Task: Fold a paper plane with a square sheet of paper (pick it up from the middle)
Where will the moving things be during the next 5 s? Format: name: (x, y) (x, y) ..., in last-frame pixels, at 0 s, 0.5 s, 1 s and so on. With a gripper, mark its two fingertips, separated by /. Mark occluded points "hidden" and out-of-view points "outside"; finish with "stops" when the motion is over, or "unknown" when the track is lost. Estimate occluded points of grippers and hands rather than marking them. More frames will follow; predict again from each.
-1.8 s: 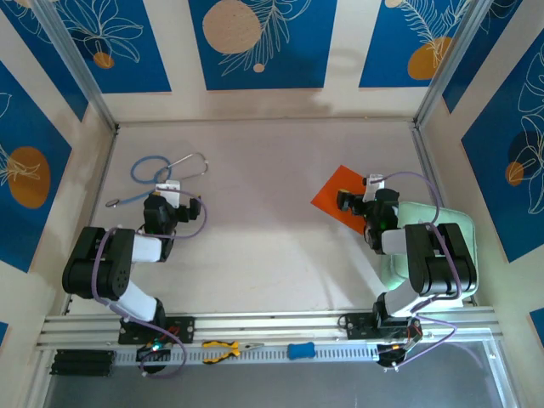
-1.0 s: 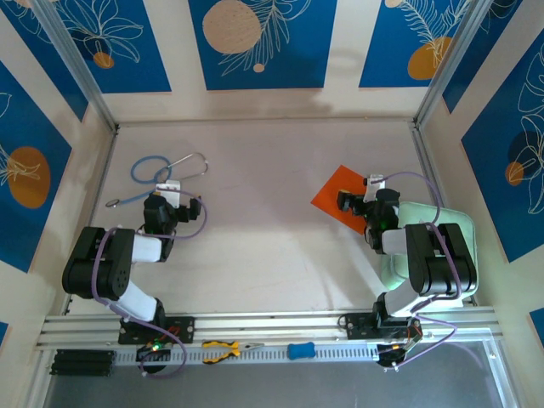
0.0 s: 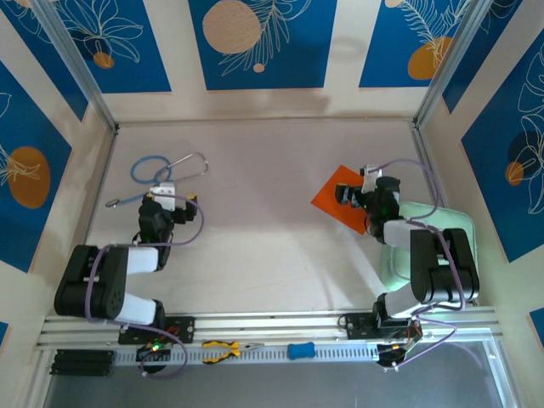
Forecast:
orange square paper sheet: (352, 199) (352, 199) (352, 199) (343, 199) (331, 199) (309, 210) (286, 224) (281, 227) (277, 230) (270, 235) (265, 239)
robot's left gripper: (159, 193)/(189, 195) (154, 192)/(183, 186) (179, 198)/(201, 190) (180, 201)/(201, 192) (170, 206)/(193, 195) (160, 205)/(185, 194) (167, 205)/(189, 195) (180, 211)/(199, 201) (178, 208)/(200, 201) (188, 212)/(209, 204) (201, 214)/(226, 210)
robot's right gripper: (342, 186)/(368, 184) (343, 162)/(367, 170) (338, 183)/(360, 200) (338, 188)/(361, 203) (322, 191)/(347, 203) (287, 210)/(314, 215) (271, 220)/(298, 222) (279, 221)/(305, 227) (268, 237)/(294, 233) (263, 229)/(288, 230) (259, 230)/(284, 234)

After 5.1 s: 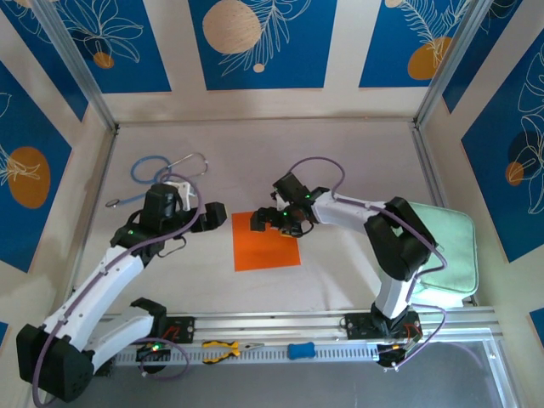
robot's left gripper: (197, 214)/(223, 210) (174, 214)/(204, 209) (190, 218)/(215, 213) (222, 223)/(246, 222) (244, 229)/(269, 232) (250, 232)/(277, 238) (253, 233)/(280, 239) (256, 232)/(283, 237) (267, 234)/(293, 239) (259, 231)/(286, 236) (256, 232)/(283, 235)
robot's right gripper: (256, 229)/(282, 233) (261, 228)/(287, 236) (263, 218)/(289, 225) (297, 219)/(324, 228) (311, 219)/(334, 230) (308, 224)/(331, 235) (317, 225)/(339, 243) (324, 225)/(346, 244) (326, 222)/(348, 239) (321, 223)/(343, 239) (318, 225)/(340, 241)

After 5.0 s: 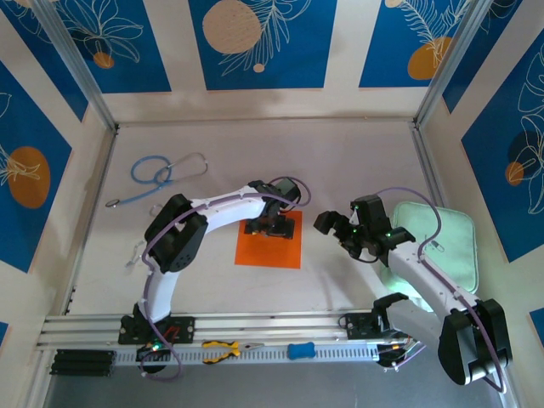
orange square paper sheet: (269, 238) (269, 238) (269, 238) (269, 238) (275, 234) (284, 229) (291, 225) (290, 230) (290, 235) (287, 234) (282, 236)
robot's left gripper: (256, 232)/(283, 235) (255, 233)/(282, 236) (254, 234)/(281, 237) (254, 235)/(281, 237) (260, 235)/(276, 237) (267, 228)/(275, 229) (290, 220)/(296, 218) (287, 228)/(293, 225) (280, 234)/(286, 230) (274, 233)/(286, 228) (265, 235)/(277, 232)
robot's right gripper: (318, 225)/(340, 241) (317, 225)/(339, 240) (319, 225)/(340, 241) (321, 225)/(343, 241) (322, 223)/(343, 240) (323, 221)/(343, 238) (326, 218)/(344, 236) (319, 215)/(334, 231) (314, 219)/(329, 234) (309, 222)/(323, 238) (303, 227)/(319, 241)

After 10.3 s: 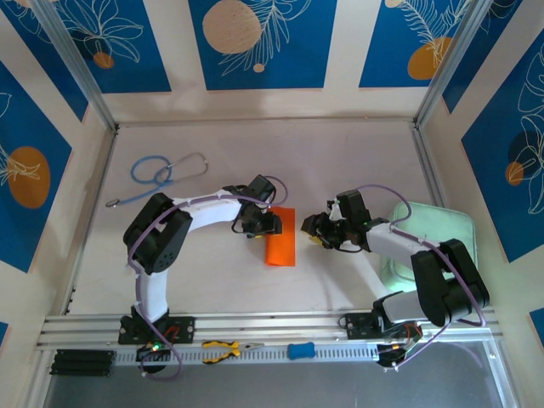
robot's left gripper: (262, 236)/(276, 234) (262, 235)/(275, 234) (262, 236)/(276, 234) (261, 236)/(276, 234) (261, 236)/(276, 235) (262, 233)/(278, 232) (267, 208)/(271, 207) (277, 213)/(278, 213) (278, 215)/(278, 215) (277, 221)/(278, 221) (278, 222)/(278, 222)
robot's right gripper: (302, 229)/(311, 237) (301, 229)/(310, 236) (301, 230)/(309, 236) (294, 237)/(295, 237) (286, 236)/(287, 236) (289, 234)/(290, 234) stops

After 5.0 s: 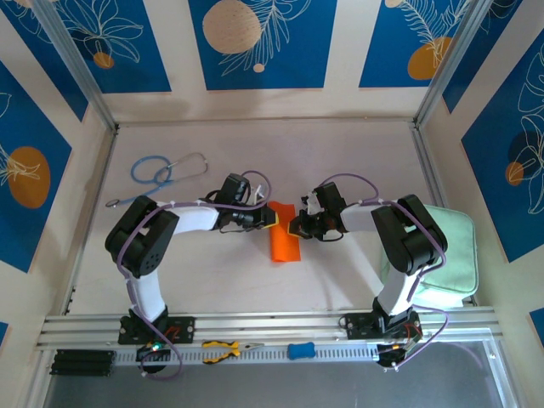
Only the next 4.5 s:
robot's left gripper: (278, 222)/(278, 222) (274, 231)/(274, 231) (279, 226)/(280, 225) (275, 236)/(276, 236) (272, 235)/(273, 235) (278, 238)/(279, 238) (271, 247)/(272, 247) (278, 242)/(278, 242) (267, 256)/(268, 256) (276, 245)/(276, 245)

